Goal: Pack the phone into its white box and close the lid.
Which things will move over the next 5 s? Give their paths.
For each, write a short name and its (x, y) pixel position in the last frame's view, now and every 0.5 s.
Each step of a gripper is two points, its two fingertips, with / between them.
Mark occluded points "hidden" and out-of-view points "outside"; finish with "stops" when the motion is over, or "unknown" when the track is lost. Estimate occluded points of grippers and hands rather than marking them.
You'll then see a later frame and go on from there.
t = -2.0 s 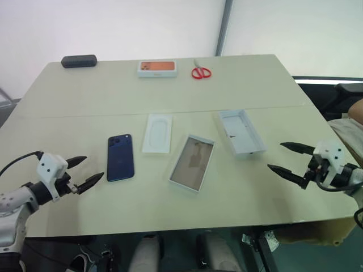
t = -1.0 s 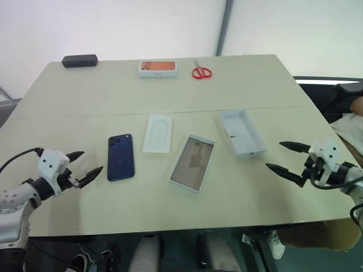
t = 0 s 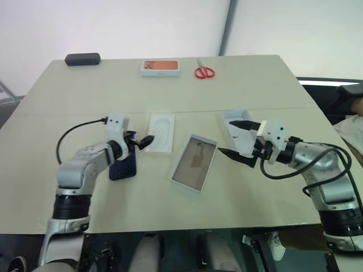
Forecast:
white moulded insert tray: (158, 133) (158, 133) (163, 133) (166, 133) (166, 132) (158, 124) (161, 123) (161, 125) (164, 117) (174, 129) (181, 135)
white box base with brown interior: (193, 163) (193, 163) (193, 163) (193, 163) (193, 163) (193, 163) (195, 163) (188, 158) (188, 141) stops
left gripper: (137, 132)/(154, 136) (153, 137)/(161, 133) (157, 140)/(161, 137) (157, 143)/(160, 139) (157, 141)/(159, 138) (147, 134)/(150, 131) (150, 134)/(152, 131) (150, 135)/(153, 132) (154, 128)/(156, 126) (164, 139)/(166, 137) (170, 145)/(172, 142)
right gripper: (229, 122)/(218, 148) (228, 123)/(216, 149) (228, 122)/(216, 148) (228, 123)/(217, 149) (227, 126)/(217, 151) (191, 154)/(183, 177) (188, 175)/(184, 201) (187, 180)/(185, 185) (190, 163)/(189, 167) (189, 142)/(187, 157) (222, 142)/(218, 155)

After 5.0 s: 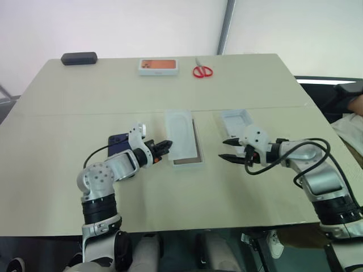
white moulded insert tray: (181, 135) (185, 139) (187, 139) (185, 139) (183, 143) stops
white box base with brown interior: (188, 142) (188, 142) (188, 142) (187, 142) (183, 144) stops
left gripper: (170, 145)/(172, 142) (175, 141)/(180, 135) (141, 129)/(158, 139) (136, 134)/(153, 147) (137, 133)/(154, 146) (136, 132)/(154, 146) (126, 141)/(142, 148) (104, 150)/(110, 145) (102, 158)/(108, 152) (106, 158)/(115, 150) (111, 158)/(122, 148)
right gripper: (222, 142)/(218, 155) (215, 134)/(210, 148) (188, 129)/(187, 130) (180, 151)/(180, 153) (180, 148)/(179, 150) (181, 139)/(181, 141) (175, 128)/(174, 130) (136, 134)/(134, 136) (127, 158)/(127, 160) stops

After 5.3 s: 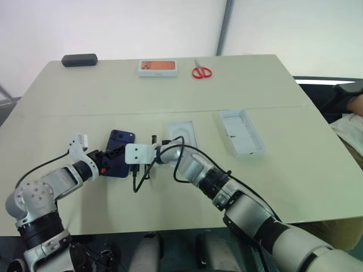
dark blue phone: (117, 154) (117, 154) (119, 153) (119, 154) (117, 157) (116, 161) (119, 161) (121, 156) (121, 159) (128, 154) (134, 148)
left gripper: (113, 158)/(126, 147) (115, 157)/(123, 149) (118, 155)/(122, 150) (117, 157)/(120, 153) (114, 163)/(118, 158) (112, 168)/(116, 164) (113, 169)/(117, 165) (115, 165)/(118, 162) (115, 167)/(118, 163) (122, 162)/(125, 158) (129, 157)/(133, 153)
right gripper: (130, 156)/(130, 158) (130, 156)/(130, 158) (131, 155)/(131, 158) (132, 155)/(132, 158) (131, 156)/(131, 158) (130, 156)/(130, 158) (132, 156)/(132, 158) (134, 155)/(134, 158) (133, 144)/(132, 147) (155, 151)/(154, 162) (176, 157)/(176, 177)

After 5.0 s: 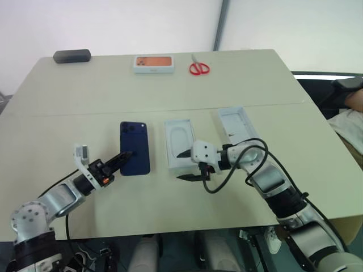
dark blue phone: (134, 148) (138, 149) (140, 150) (140, 147) (136, 138) (136, 135) (137, 135) (139, 138) (146, 143) (154, 146) (162, 149)
white moulded insert tray: (181, 143) (181, 144) (182, 144) (182, 144) (177, 147) (172, 152) stops
white box base with brown interior: (181, 144) (181, 145) (182, 145) (182, 145) (177, 149) (172, 153) stops
left gripper: (129, 157)/(133, 153) (133, 157)/(136, 153) (135, 158)/(138, 154) (134, 155)/(137, 151) (130, 146)/(132, 142) (130, 143)/(133, 139) (131, 143)/(134, 139) (133, 147)/(136, 143) (139, 151)/(142, 147) (147, 154)/(151, 150) (155, 157)/(159, 153)
right gripper: (176, 157)/(176, 177) (179, 157)/(179, 173) (181, 160)/(181, 172) (180, 162)/(179, 168) (175, 165)/(174, 172) (170, 169)/(169, 180) (169, 165)/(168, 172) (168, 163)/(167, 165) (174, 158)/(173, 160) (184, 150)/(184, 152) (195, 143)/(195, 145)

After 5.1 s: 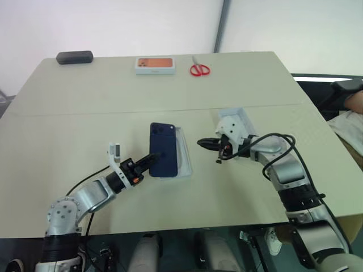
dark blue phone: (163, 150) (165, 151) (167, 151) (171, 152) (173, 152) (175, 152) (194, 151) (210, 148) (211, 147) (209, 148) (208, 148)
white box base with brown interior: (174, 154) (174, 154) (174, 154) (174, 154) (174, 154) (176, 154) (195, 152) (210, 149) (211, 149) (209, 149) (208, 149)
left gripper: (157, 158)/(161, 154) (159, 159)/(163, 155) (159, 159)/(163, 152) (157, 155)/(163, 147) (144, 145)/(148, 138) (153, 151)/(155, 147) (177, 149)/(179, 147) (193, 149)/(194, 147) (191, 145)/(192, 143) (185, 140)/(187, 139) (180, 134)/(182, 133)
right gripper: (197, 141)/(197, 143) (196, 133)/(189, 150) (196, 133)/(187, 154) (194, 134)/(185, 155) (191, 138)/(187, 148) (193, 144)/(192, 147) (210, 143)/(209, 146) (223, 138)/(223, 140) (224, 134)/(223, 136) (224, 128)/(223, 130) (222, 127)/(221, 129)

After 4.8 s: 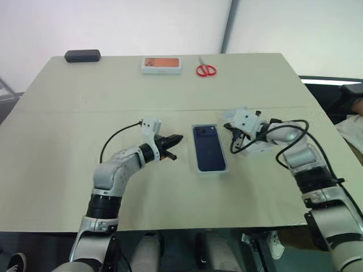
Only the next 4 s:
left gripper: (181, 138)/(183, 136) (175, 133)/(177, 132) (167, 131)/(169, 132) (156, 127)/(166, 139) (153, 128)/(164, 149) (160, 133)/(169, 154) (166, 134)/(175, 155) stops
right gripper: (224, 125)/(223, 126) (223, 123)/(221, 127) (225, 118)/(222, 124) (239, 116)/(227, 128) (250, 125)/(234, 138) (246, 119)/(234, 137) (243, 109)/(232, 135) (240, 116)/(230, 141) (239, 129)/(232, 143)

